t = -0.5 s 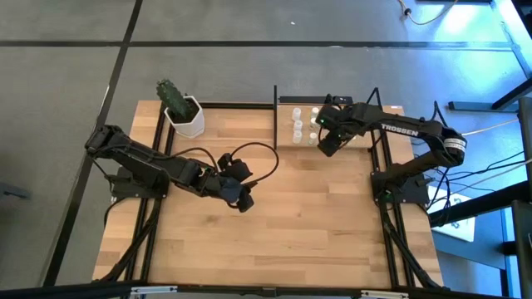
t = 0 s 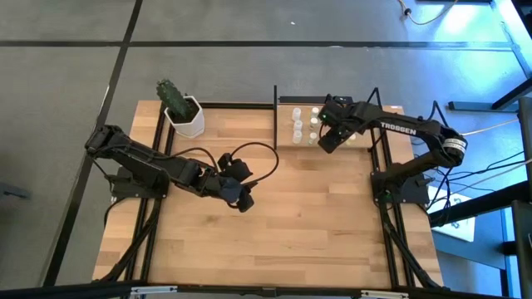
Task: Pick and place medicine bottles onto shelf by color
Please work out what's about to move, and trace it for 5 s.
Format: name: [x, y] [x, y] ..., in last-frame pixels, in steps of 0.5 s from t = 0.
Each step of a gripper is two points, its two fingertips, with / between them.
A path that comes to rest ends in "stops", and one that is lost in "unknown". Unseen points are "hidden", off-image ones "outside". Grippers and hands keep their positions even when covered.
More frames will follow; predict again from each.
robot's left gripper: [253, 175]/[257, 183] [251, 163]/[257, 171] [251, 163]/[257, 171] [251, 163]/[257, 171] [251, 163]/[256, 171] [245, 161]/[248, 167] [210, 158]/[210, 158] [215, 178]/[215, 178] [225, 172]/[225, 172] [221, 167]/[221, 167] [217, 167]/[217, 167]
robot's right gripper: [332, 137]/[337, 133] [332, 137]/[336, 132] [332, 139]/[337, 135] [329, 139]/[337, 132] [333, 135]/[341, 127] [336, 131]/[337, 130] [349, 146]/[349, 146] [358, 170]/[358, 170] [365, 179]/[365, 179] [356, 181]/[356, 181] [346, 186]/[346, 186]

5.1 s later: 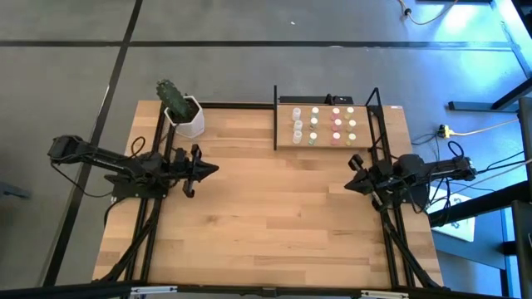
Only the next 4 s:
robot's left gripper: [219, 168]/[219, 168] [221, 166]/[221, 166] [221, 166]/[221, 166] [209, 156]/[209, 156] [205, 153]/[205, 153] stops

